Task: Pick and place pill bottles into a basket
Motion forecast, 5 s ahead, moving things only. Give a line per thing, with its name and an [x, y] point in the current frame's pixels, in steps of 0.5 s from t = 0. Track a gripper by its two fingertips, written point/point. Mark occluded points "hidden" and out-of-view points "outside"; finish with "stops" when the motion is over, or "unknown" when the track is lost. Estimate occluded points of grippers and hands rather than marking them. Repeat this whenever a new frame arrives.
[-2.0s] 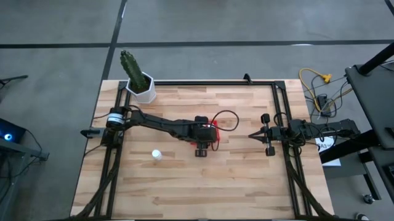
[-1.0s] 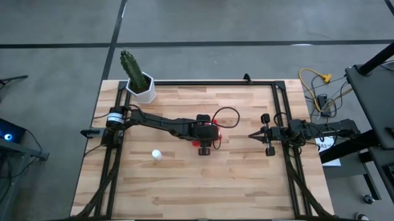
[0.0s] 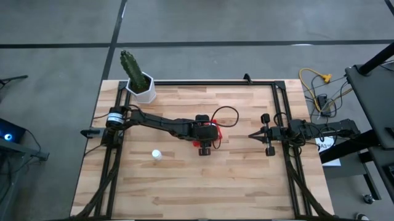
robot's left gripper: [212, 132]/[212, 138] [212, 131]/[213, 139] [212, 131]/[213, 139] [201, 131]/[201, 139] [199, 130]/[197, 138] [199, 129]/[197, 137] [199, 130]/[197, 138] [199, 130]/[197, 138] [197, 131]/[195, 139] stops

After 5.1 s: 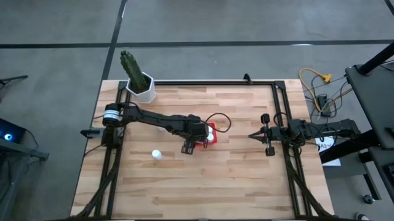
large white pill bottle: hidden hidden hidden hidden hidden [206, 136] [208, 134] [210, 132] [205, 128] [195, 120] [196, 116]
robot's left gripper: [197, 134]/[195, 141] [198, 136]/[196, 143] [200, 135]/[199, 142] [200, 136]/[199, 141] [200, 134]/[199, 139] [201, 133]/[201, 139] [212, 133]/[212, 138] [217, 134]/[217, 140] [208, 125]/[209, 131] [198, 119]/[198, 125] [202, 117]/[202, 122]

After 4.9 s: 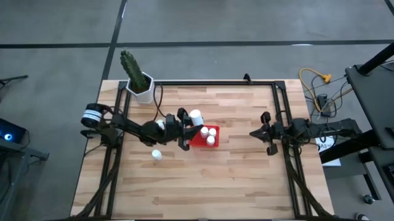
large white pill bottle: [196, 118] [196, 107] [195, 96] [181, 85] [173, 82] [171, 83] [169, 84] [172, 86] [175, 87] [177, 88] [178, 89]
robot's left gripper: [201, 118]/[202, 123] [202, 109]/[202, 114] [201, 95]/[200, 99] [188, 82]/[186, 88] [166, 74]/[161, 80] [170, 77]/[166, 83] [176, 83]/[172, 90] [179, 83]/[175, 90] [181, 85]/[177, 92] [185, 86]/[181, 93] [184, 87]/[180, 95]
robot's right gripper: [249, 134]/[249, 134] [250, 123]/[250, 123] [233, 104]/[233, 104] [215, 83]/[215, 83] [202, 81]/[202, 81] [197, 85]/[197, 85] [194, 91]/[194, 91] [193, 98]/[193, 98] [192, 101]/[195, 94] [191, 102]/[198, 89] [188, 106]/[196, 94]

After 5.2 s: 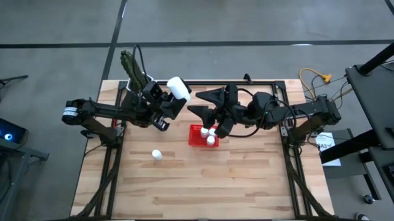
large white pill bottle: [179, 90] [183, 92] [186, 93] [188, 93] [190, 95] [191, 96] [192, 98] [195, 103] [197, 106] [199, 106] [201, 106]
robot's left gripper: [185, 88]/[181, 95] [188, 88]/[186, 97] [192, 88]/[191, 97] [194, 89]/[193, 98] [195, 90]/[195, 99] [196, 91]/[196, 100] [197, 95]/[196, 103] [200, 100]/[199, 108] [202, 102]/[201, 110] [205, 105]/[204, 112] [206, 108]/[206, 116]
robot's right gripper: [188, 106]/[196, 94] [189, 103]/[197, 90] [190, 100]/[197, 87] [191, 100]/[199, 88] [191, 102]/[197, 91] [192, 102]/[199, 91] [192, 104]/[199, 93] [197, 104]/[202, 94] [202, 111]/[205, 101] [201, 113]/[204, 104] [200, 119]/[201, 109]

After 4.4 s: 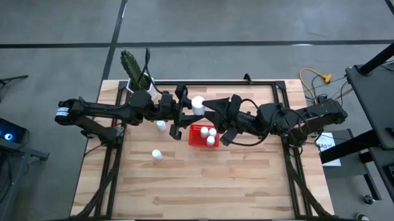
large white pill bottle: [198, 106] [200, 106] [202, 106] [206, 108] [219, 119] [220, 128] [214, 137] [210, 144] [210, 144] [209, 143] [206, 137]
robot's left gripper: [204, 104]/[204, 112] [206, 108]/[205, 115] [206, 111]/[205, 119] [208, 114]/[206, 127] [204, 102]/[206, 114] [203, 110]/[204, 118] [204, 123]/[206, 130] [206, 130]/[208, 137] [209, 136]/[211, 141] [209, 137]/[210, 141] [204, 128]/[206, 133]
robot's right gripper: [201, 113]/[204, 103] [200, 117]/[202, 108] [200, 117]/[202, 107] [206, 113]/[209, 99] [227, 120]/[228, 101] [220, 140]/[217, 123] [215, 150]/[211, 133] [213, 152]/[209, 135] [213, 152]/[208, 135] [214, 153]/[209, 135] [223, 143]/[219, 122]

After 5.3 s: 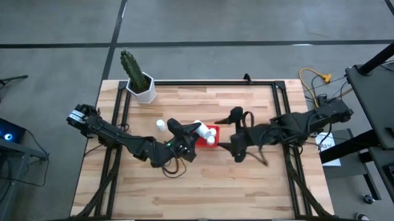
large white pill bottle: [202, 130] [202, 130] [202, 131] [203, 131] [203, 132] [203, 132] [205, 131] [207, 127] [210, 124] [208, 126] [205, 131]
robot's left gripper: [199, 122]/[201, 127] [199, 123]/[200, 128] [199, 124]/[200, 129] [200, 124]/[201, 129] [201, 124]/[202, 129] [201, 125]/[202, 129] [196, 119]/[200, 128] [190, 117]/[197, 129] [173, 114]/[180, 129] [170, 112]/[171, 127] [155, 111]/[155, 125]
robot's right gripper: [217, 141]/[215, 122] [210, 139]/[208, 122] [208, 139]/[206, 126] [207, 139]/[206, 128] [207, 139]/[206, 129] [205, 138]/[204, 132] [208, 136]/[207, 130] [213, 131]/[213, 124] [212, 128]/[212, 122] [209, 130]/[209, 123] [206, 135]/[205, 129]

